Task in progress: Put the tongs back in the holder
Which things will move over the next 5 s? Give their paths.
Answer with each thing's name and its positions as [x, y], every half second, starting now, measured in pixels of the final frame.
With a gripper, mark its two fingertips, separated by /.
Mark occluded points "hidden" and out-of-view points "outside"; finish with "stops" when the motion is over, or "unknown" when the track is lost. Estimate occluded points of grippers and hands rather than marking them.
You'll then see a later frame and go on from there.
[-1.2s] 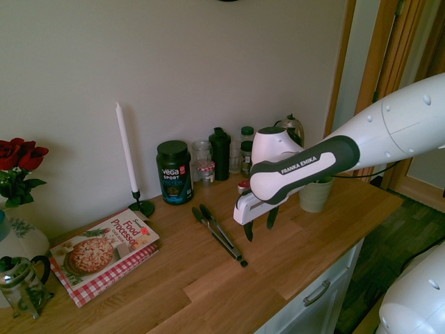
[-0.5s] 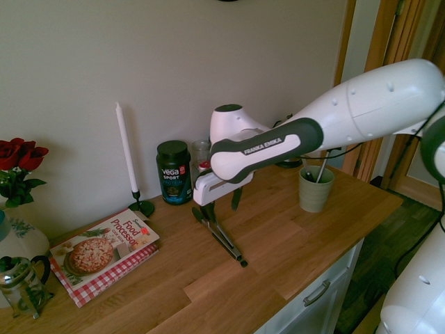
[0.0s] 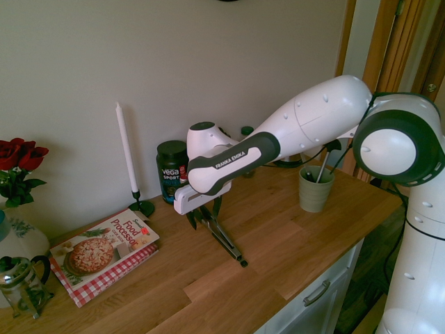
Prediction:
metal tongs with black tips: [219, 234] [219, 234] [219, 234] [220, 232] [221, 230] [232, 210] [252, 170] [277, 152] [305, 160] [319, 168] [318, 170]
robot gripper: [195, 230]/[216, 217] [191, 234]/[210, 221] [194, 233]/[209, 222] [198, 227]/[209, 219] [202, 221]/[209, 216] [217, 198]/[222, 195] [245, 156]/[250, 153] [274, 138]/[279, 135] [303, 147]/[308, 144] [317, 155]/[324, 152] [303, 156]/[323, 150]

